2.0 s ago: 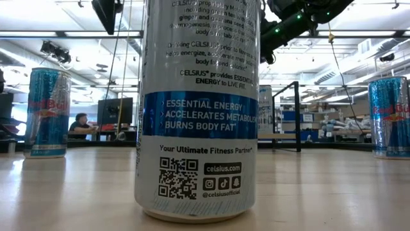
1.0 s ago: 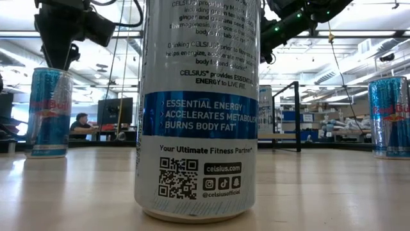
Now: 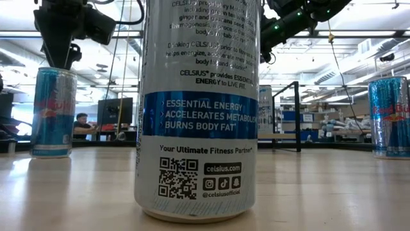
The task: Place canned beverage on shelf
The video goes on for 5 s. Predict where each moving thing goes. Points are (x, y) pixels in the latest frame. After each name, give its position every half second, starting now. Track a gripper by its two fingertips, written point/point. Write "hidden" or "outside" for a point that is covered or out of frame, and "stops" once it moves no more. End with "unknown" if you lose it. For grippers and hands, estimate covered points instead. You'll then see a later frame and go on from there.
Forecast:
robot's left gripper: (62, 85)/(59, 71) (63, 86)/(61, 73) (66, 86)/(65, 75) (80, 75)/(80, 59) (83, 72)/(83, 55) (86, 72)/(90, 56) (84, 75)/(89, 63) (72, 75)/(79, 61) (66, 82)/(70, 67) (69, 87)/(72, 73) (64, 91)/(66, 81)

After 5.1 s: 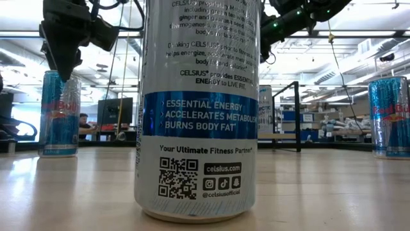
blue Red Bull can: (60, 114) (60, 114) (60, 114) (62, 113) (73, 102) (115, 73) (147, 65) hidden hidden hidden hidden
robot's left gripper: (64, 91)/(65, 81) (64, 91)/(66, 81) (64, 91)/(65, 82) (67, 90)/(68, 84) (80, 79)/(81, 70) (112, 54)/(117, 43) (150, 46)/(154, 36) (171, 63)/(173, 57) (167, 76)/(169, 72) (168, 88)/(171, 84) (170, 90)/(172, 87)

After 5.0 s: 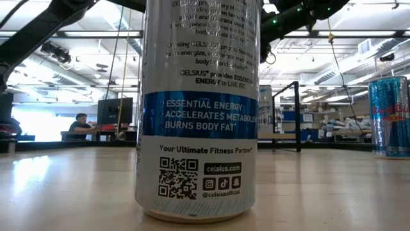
robot's left gripper: (170, 90)/(172, 87) (171, 93)/(173, 89) (171, 95)/(173, 91) (171, 94)/(174, 90) (171, 94)/(173, 90) (172, 98)/(175, 94) (172, 100)/(175, 95) (170, 96)/(173, 91) (171, 78)/(177, 71) (178, 62)/(182, 53) (182, 39)/(184, 26)
robot's right gripper: (228, 51)/(228, 51) (228, 51)/(228, 51) (228, 51)/(228, 51) (228, 51)/(228, 51) (228, 51)/(228, 51) (228, 51)/(228, 51) (228, 51)/(228, 51) (228, 52)/(228, 52) (226, 45)/(226, 45) (225, 24)/(225, 24) (225, 14)/(225, 15)

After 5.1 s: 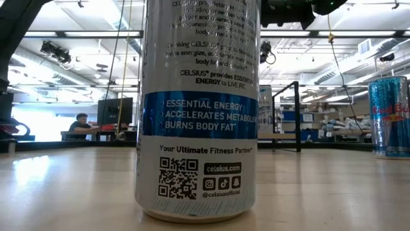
robot's left gripper: (182, 36)/(184, 22) (182, 26)/(184, 9) (182, 26)/(184, 9) (182, 26)/(183, 9) (182, 26)/(183, 10) (183, 26)/(183, 10) (183, 26)/(183, 10) (183, 26)/(183, 10) (176, 21)/(176, 3) (144, 19)/outside (128, 31)/(123, 10)
robot's right gripper: (225, 12)/(225, 13) (225, 2)/(223, 6) outside/(221, 1) outside outside/(218, 5) outside/(221, 5) outside/(224, 14) outside outside outside outside

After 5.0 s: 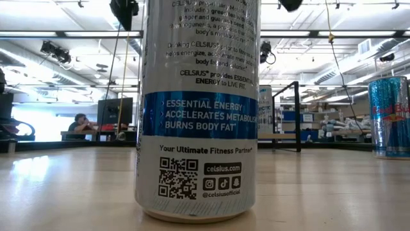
white Celsius can with blue band: (199, 110) (199, 110) (199, 110) (199, 110) (198, 110) (196, 110) (190, 111) (184, 111) (199, 83) (236, 48) (264, 58)
robot's left gripper: (128, 31)/(123, 10) (123, 36)/(115, 14) (140, 33)/(139, 9) (147, 31)/(148, 6) (150, 30)/(151, 4) (151, 29)/(153, 4) (152, 29)/(153, 3) (152, 29)/(154, 3) (152, 29)/(155, 3) (151, 27)/(152, 0) (150, 23)/outside
robot's right gripper: outside outside outside outside/(245, 13) outside/(225, 35) outside/(214, 21) outside/(182, 36) outside/(180, 37) outside/(191, 31) (226, 6)/(239, 25) (250, 37)/(268, 48)

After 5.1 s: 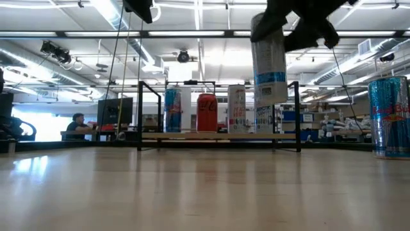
white Celsius can with blue band: (269, 60) (274, 84) (278, 106) (279, 112) (277, 112) (276, 112) (272, 111) stops
robot's left gripper: (150, 23)/outside (151, 23)/outside (154, 21)/outside (155, 21)/outside (155, 21)/outside (155, 21)/outside (155, 21)/outside (156, 20)/outside (161, 18)/outside stops
robot's right gripper: (254, 41)/(272, 53) (262, 68)/(280, 78) (263, 88)/(279, 99) (260, 91)/(279, 104) (258, 91)/(277, 105) (245, 74)/(264, 93) (246, 36)/(257, 58) (266, 43)/(254, 58) (280, 52)/(259, 68) (274, 72)/(255, 84) (264, 77)/(253, 85)

